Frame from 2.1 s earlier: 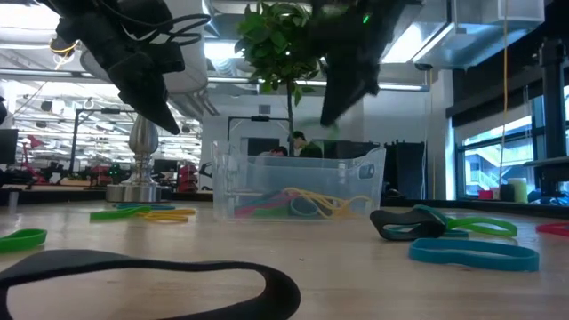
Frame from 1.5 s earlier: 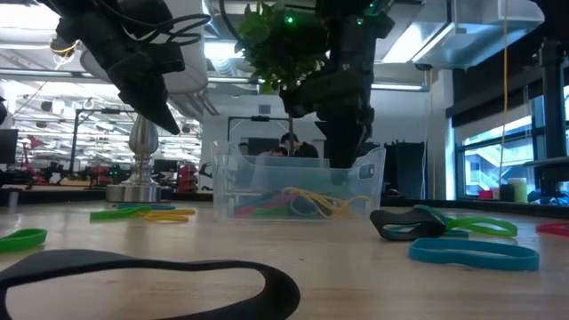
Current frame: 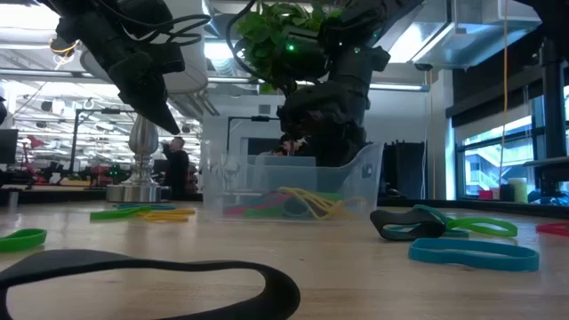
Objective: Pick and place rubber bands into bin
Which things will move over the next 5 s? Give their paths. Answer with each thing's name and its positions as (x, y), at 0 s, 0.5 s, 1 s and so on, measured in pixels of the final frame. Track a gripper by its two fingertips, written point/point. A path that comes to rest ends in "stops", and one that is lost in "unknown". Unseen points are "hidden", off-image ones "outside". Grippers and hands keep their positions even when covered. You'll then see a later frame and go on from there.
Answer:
green rubber band: (317, 200) (309, 203) (304, 204) stops
green rubber band: (118, 213) (118, 213) (118, 213) (118, 213) (118, 213) (118, 213) (118, 213) (118, 213) (118, 213) (148, 180) (197, 125)
robot's left gripper: (177, 134)/(177, 134) (177, 134)/(177, 134) (177, 134)/(177, 134) (177, 134)/(177, 134) (182, 114)/(181, 114) (151, 86)/(151, 86) (125, 96)/(125, 96) (137, 129)/(141, 128) (122, 184)/(130, 184) (109, 227)/(113, 231) (140, 141)/(140, 141)
robot's right gripper: (322, 207)/(322, 207) (320, 202)/(320, 202) (317, 169)/(322, 171) (327, 155)/(332, 157) (377, 93)/(377, 94) (476, 133)/(476, 135) (477, 147)/(477, 147) (476, 146)/(476, 147) (476, 146)/(476, 147) (472, 143)/(472, 144) (466, 138)/(466, 139)

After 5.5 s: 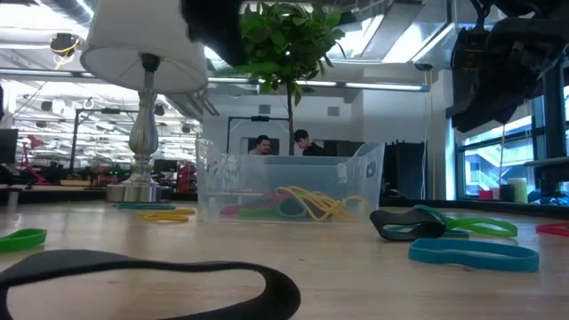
green rubber band: (246, 69) (266, 156) (251, 204) stops
red rubber band: hidden hidden hidden hidden hidden hidden hidden hidden (547, 107) (529, 99) (508, 89)
robot's left gripper: (245, 72)/(245, 72) (267, 151)/(268, 151) (262, 138)/(267, 137) (200, 104)/(200, 104) (138, 117)/(138, 117) (126, 112)/(126, 112) (125, 113)/(125, 112) (122, 112)/(122, 112) (123, 111)/(123, 111) (127, 108)/(127, 108) (148, 99)/(147, 99)
robot's right gripper: (461, 134)/(461, 135) (459, 131)/(459, 133) (458, 131)/(458, 132) (456, 117)/(456, 117) outside outside outside outside outside (501, 72)/(501, 72) (504, 70)/(504, 70)

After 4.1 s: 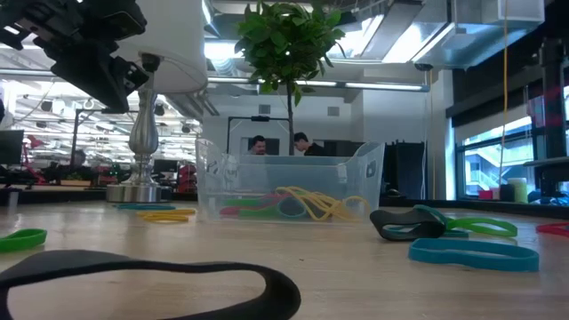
red rubber band: (547, 107) (525, 97) (504, 87) (473, 87) (405, 125) (338, 164) (312, 191) (313, 203) stops
tangled red rubber bands: (556, 228) (550, 228) (544, 227) (539, 227) stops
robot's left gripper: (124, 111)/(124, 111) (132, 108)/(132, 108) (149, 99)/(149, 99) (149, 99)/(148, 99) (148, 99)/(148, 99) (147, 101)/(147, 101) (147, 101)/(147, 101) (146, 100)/(146, 100) (139, 78)/(138, 77) (188, 70)/(188, 70) (146, 120)/(146, 117)
robot's right gripper: outside (495, 70)/(495, 70) (504, 70)/(504, 70) (481, 69)/(481, 70) (329, 65)/(329, 65) (302, 143)/(302, 143) (315, 167)/(319, 168) (323, 149)/(334, 152) (398, 68)/(401, 71) (509, 114)/(508, 115) (526, 147)/(525, 149)

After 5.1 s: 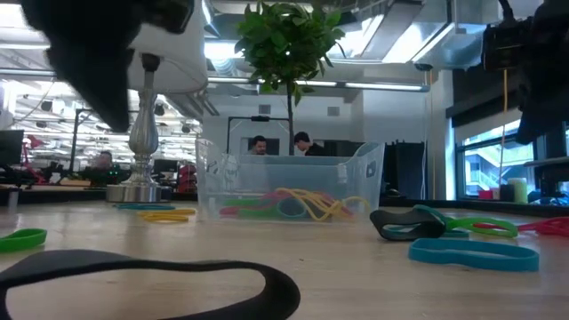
green rubber band: (20, 240) (20, 240) (13, 239) (103, 208) (192, 177) (263, 156) (259, 176) (255, 197) stops
robot's left gripper: (123, 131)/(125, 127) (18, 221)/(12, 224) outside (122, 81)/(122, 81) (245, 81)/(245, 81) (272, 162)/(273, 162) (271, 166)/(275, 165) (282, 105)/(287, 100) (231, 84)/(231, 84) (145, 90)/(145, 90) (116, 103)/(116, 103)
robot's right gripper: (525, 147)/(525, 149) (519, 140)/(518, 143) (513, 134)/(513, 136) (509, 133)/(508, 136) (498, 131)/(497, 134) (497, 131)/(496, 133) (496, 130)/(496, 133) (492, 124)/(492, 127) (475, 101)/(475, 102) (463, 110)/(463, 111) (499, 178)/(502, 177)

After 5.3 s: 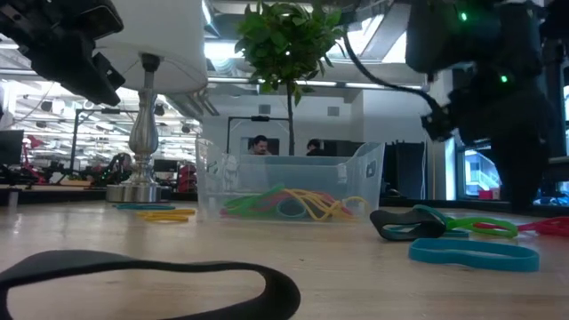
tangled red rubber bands: (539, 227) (540, 228) (512, 179) (478, 145) (472, 141) (471, 141) (471, 141) (467, 151) (469, 180) (475, 217) (475, 217)
robot's left gripper: (115, 102)/(115, 102) (119, 96)/(119, 96) (129, 84)/(129, 84) stops
robot's right gripper: (523, 223)/(526, 219) (533, 240)/(533, 239) (488, 131)/(488, 131) (461, 72)/(462, 72) (458, 71)/(460, 72) (455, 70)/(456, 71) (455, 70)/(456, 71) (454, 73)/(455, 74) (450, 134)/(464, 135) (459, 197)/(478, 194) (417, 197)/(429, 198)

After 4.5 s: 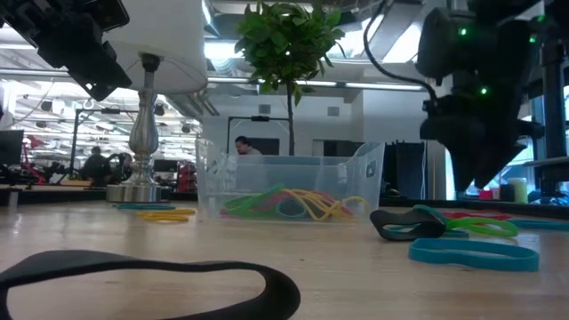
robot's right gripper: (459, 197)/(478, 194) (417, 197)/(429, 198) (473, 213)/(483, 211) (487, 214)/(496, 212) (499, 233)/(504, 232) (508, 215)/(508, 215) (485, 215)/(490, 215) (485, 215)/(493, 213) (494, 220)/(496, 220) (498, 220)/(498, 220) (487, 220)/(493, 219)

